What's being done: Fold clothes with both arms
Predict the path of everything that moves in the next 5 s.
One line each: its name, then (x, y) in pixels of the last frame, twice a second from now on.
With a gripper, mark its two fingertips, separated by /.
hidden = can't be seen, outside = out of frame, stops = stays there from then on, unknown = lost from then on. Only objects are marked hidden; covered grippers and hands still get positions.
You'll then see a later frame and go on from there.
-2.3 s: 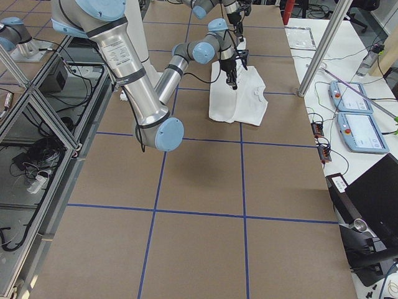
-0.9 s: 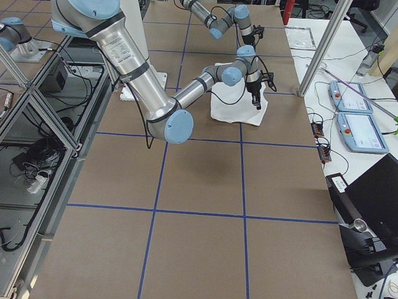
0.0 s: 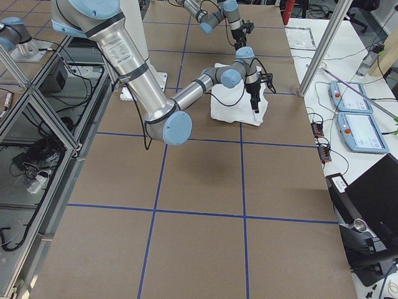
white T-shirt: (239, 95) (239, 95) (239, 95) (239, 93) (242, 80) (245, 67) (247, 68) (249, 69) stops
robot's left gripper: (245, 52)/(241, 58) (221, 61)/(218, 66) (216, 65)/(214, 70) (215, 68)/(215, 68) (223, 57)/(223, 57) (249, 43)/(249, 43) (265, 47)/(264, 48) (267, 42)/(264, 48) (265, 39)/(261, 47) stops
robot's right gripper: (258, 103)/(257, 113) (256, 100)/(255, 110) (255, 98)/(254, 109) (255, 97)/(254, 108) (253, 96)/(253, 107) (248, 93)/(247, 103) (241, 86)/(240, 97) (235, 77)/(231, 88) (226, 80)/(220, 89) (221, 84)/(215, 91) (220, 84)/(215, 90)

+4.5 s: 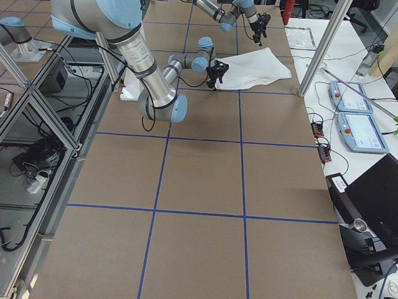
white T-shirt: (250, 70) (250, 70) (250, 72) (249, 74) (240, 81) (234, 83) stops
robot's left gripper: (265, 39)/(260, 47) (264, 39)/(260, 47) (264, 39)/(259, 47) (264, 39)/(260, 46) (263, 39)/(258, 47) (257, 41)/(253, 47) (238, 43)/(234, 46) (208, 50)/(205, 51) (195, 59)/(195, 61) (189, 65)/(188, 68) (187, 68)/(187, 71)
robot's right gripper: (221, 84)/(215, 91) (220, 84)/(215, 90) (219, 87)/(219, 87) (223, 91)/(222, 92) (206, 94)/(206, 95) (192, 87)/(192, 87) stops

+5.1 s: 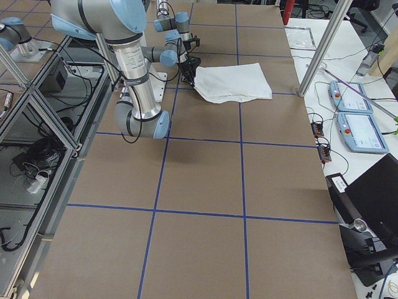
white T-shirt: (232, 83) (228, 82) (224, 82) (221, 82) (219, 84) (223, 83) (225, 83) stops
robot's left gripper: (187, 69)/(187, 71) (188, 70)/(188, 71) (187, 62)/(187, 62) (181, 48)/(181, 48) (194, 50)/(194, 50) (220, 50)/(220, 50) (231, 55)/(231, 55) (233, 59)/(233, 60) (234, 57)/(233, 60) (236, 51)/(233, 57) (237, 50)/(233, 57)
robot's right gripper: (194, 86)/(194, 87) (194, 86)/(194, 87) (193, 83)/(192, 83) (184, 73)/(183, 74) (195, 76)/(195, 76) (216, 75)/(216, 75) (236, 77)/(236, 77) (244, 81)/(244, 81) (248, 79)/(246, 82) (246, 75)/(242, 84) (243, 85)/(239, 94)

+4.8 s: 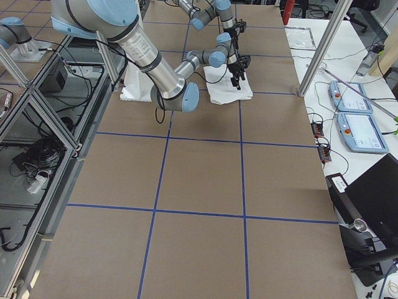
robot's left gripper: (236, 50)/(233, 57) (237, 50)/(233, 57) (236, 51)/(233, 58) (237, 57)/(235, 65) (237, 63)/(235, 72) (250, 57)/(250, 66) (256, 47)/(254, 56) (254, 24)/(249, 33) outside outside outside
robot's right gripper: (244, 81)/(239, 90) (244, 92)/(241, 99) (258, 99)/(255, 106) (263, 93)/(262, 101) (262, 92)/(260, 101) (262, 93)/(260, 102) (257, 92)/(257, 101) (256, 97)/(258, 109) (250, 117)/(256, 132) (225, 163)/(233, 183) (195, 191)/(198, 214)

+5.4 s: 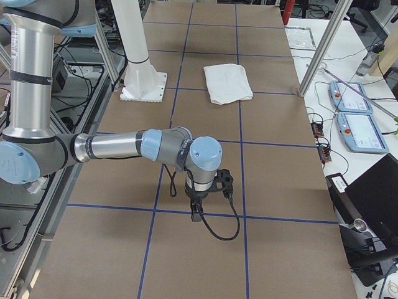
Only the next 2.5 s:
robot's right gripper: (192, 193)/(194, 217) (191, 194)/(193, 217) (194, 193)/(197, 217) (199, 194)/(202, 217) stops

